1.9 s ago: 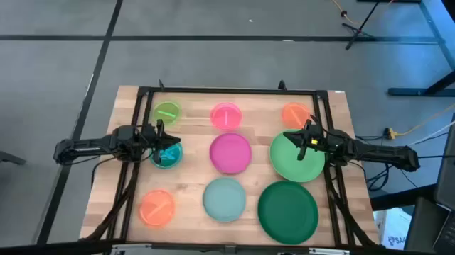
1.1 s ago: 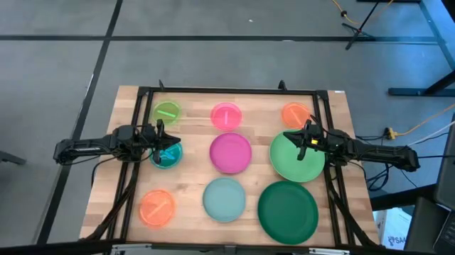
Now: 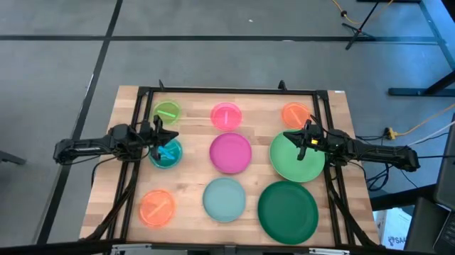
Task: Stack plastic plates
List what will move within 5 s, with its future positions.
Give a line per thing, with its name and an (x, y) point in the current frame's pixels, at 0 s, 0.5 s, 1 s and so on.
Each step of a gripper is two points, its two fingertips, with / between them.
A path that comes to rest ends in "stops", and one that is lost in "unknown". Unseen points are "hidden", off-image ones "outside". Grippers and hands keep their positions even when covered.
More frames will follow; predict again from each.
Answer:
robot's left gripper: (179, 134)/(179, 134) (187, 134)/(187, 134) (212, 134)/(212, 134) (245, 134)/(245, 134) (264, 138)/(266, 144) (272, 148)/(274, 154) (271, 147)/(274, 153) (269, 145)/(273, 150) (269, 145)/(272, 150) (269, 146)/(272, 151) (268, 142)/(272, 147)

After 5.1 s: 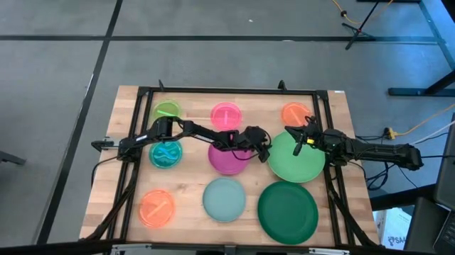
large light green plate: (296, 157) (294, 155) (291, 154) (289, 153) (282, 162) (279, 164) (277, 164) (281, 187) (285, 210) (288, 224) (288, 224)
large dark green plate: (288, 212) (288, 212) (288, 212) (288, 212) (288, 215) (290, 220) (292, 225) hidden hidden hidden hidden
robot's left gripper: (268, 141)/(272, 146) (267, 142)/(269, 146) (266, 141)/(268, 144) (264, 146)/(267, 151) (265, 146)/(266, 148) (266, 140)/(266, 140) (269, 137)/(269, 137) (274, 159)/(274, 159) (278, 183)/(278, 183) (289, 190)/(289, 191) (290, 189)/(290, 190)

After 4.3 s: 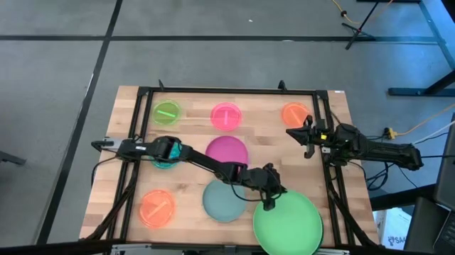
robot's left gripper: (287, 191)/(287, 191) (291, 188)/(291, 188) (288, 189)/(288, 193) (274, 188)/(274, 194) (249, 182)/(250, 189) (220, 165)/(221, 170) (208, 150)/(212, 154) (204, 151)/(208, 154) (209, 151)/(212, 153) (213, 144)/(213, 145) (216, 140)/(216, 141)
robot's right gripper: (286, 131)/(286, 131) (288, 131)/(288, 131) (287, 131)/(287, 131) (284, 139)/(285, 133) (278, 140)/(278, 134) (272, 139)/(274, 133) stops

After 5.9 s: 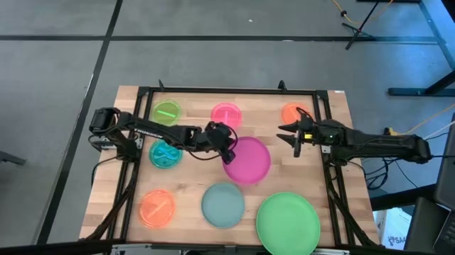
magenta plate: (247, 160) (251, 175) (253, 182) (260, 192) (275, 209) (285, 219) (283, 221) stops
robot's left gripper: (235, 141)/(235, 141) (241, 154)/(241, 155) (244, 157)/(244, 158) (251, 166)/(251, 166) (273, 185)/(273, 185) (280, 198)/(280, 199) (278, 197)/(278, 201) (267, 196)/(267, 201) (236, 191)/(236, 196) (205, 181)/(207, 185) (207, 187)/(209, 191)
robot's right gripper: (277, 134)/(279, 127) (285, 130)/(286, 123) (285, 131)/(286, 124) (285, 133)/(286, 126) (285, 134)/(286, 128) (285, 135)/(286, 128) (285, 135)/(286, 128) (285, 137)/(285, 130) (284, 142)/(284, 136) (282, 144)/(282, 137) (280, 144)/(281, 137)

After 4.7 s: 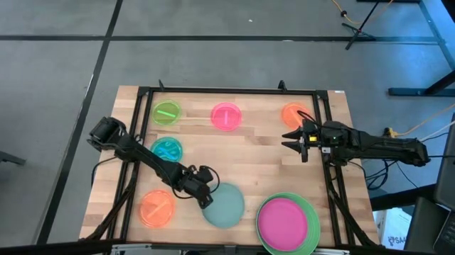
grey-blue plate: (223, 205) (220, 204) (225, 193) (230, 182) (234, 177) (234, 177) (238, 177) (254, 190) (276, 211) (285, 220) (286, 222)
robot's left gripper: (208, 187)/(210, 191) (207, 187)/(209, 191) (216, 174)/(216, 174) (223, 157)/(223, 157) (224, 159)/(224, 159) (225, 159)/(225, 160) (224, 165)/(226, 170) (215, 172)/(216, 178) stops
robot's right gripper: (281, 143)/(282, 137) (279, 144)/(280, 138) (272, 145)/(273, 139) (261, 156)/(262, 148) (246, 163)/(248, 156) (246, 162)/(246, 160) (247, 159)/(247, 159) (254, 157)/(254, 157) (277, 185)/(277, 185) (281, 197)/(281, 197) (286, 199)/(286, 199)

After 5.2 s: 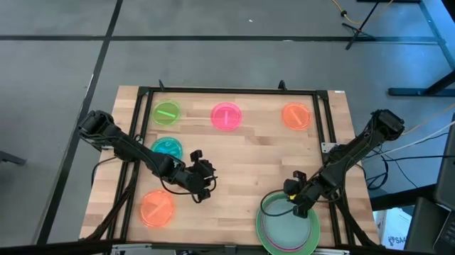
small pink plate: (226, 116) (226, 116) (226, 116) (226, 116) (226, 116) (226, 117) (227, 127) (234, 144) (236, 157) stops
robot's left gripper: (216, 170)/(217, 177) (221, 164)/(222, 171) (222, 140)/(224, 147) (222, 132)/(223, 139) (224, 125)/(225, 132) (225, 127)/(225, 131) (227, 137)/(227, 137) (229, 168)/(229, 168) (231, 172)/(231, 172) stops
robot's right gripper: (288, 201)/(288, 198) (279, 193)/(277, 184) (256, 174)/(255, 164) (250, 166)/(251, 157) (248, 156)/(250, 147) (248, 152)/(249, 144) (244, 158)/(245, 149) (247, 174)/(245, 164) (245, 177)/(243, 169) (243, 172)/(243, 169) (244, 169)/(244, 169)

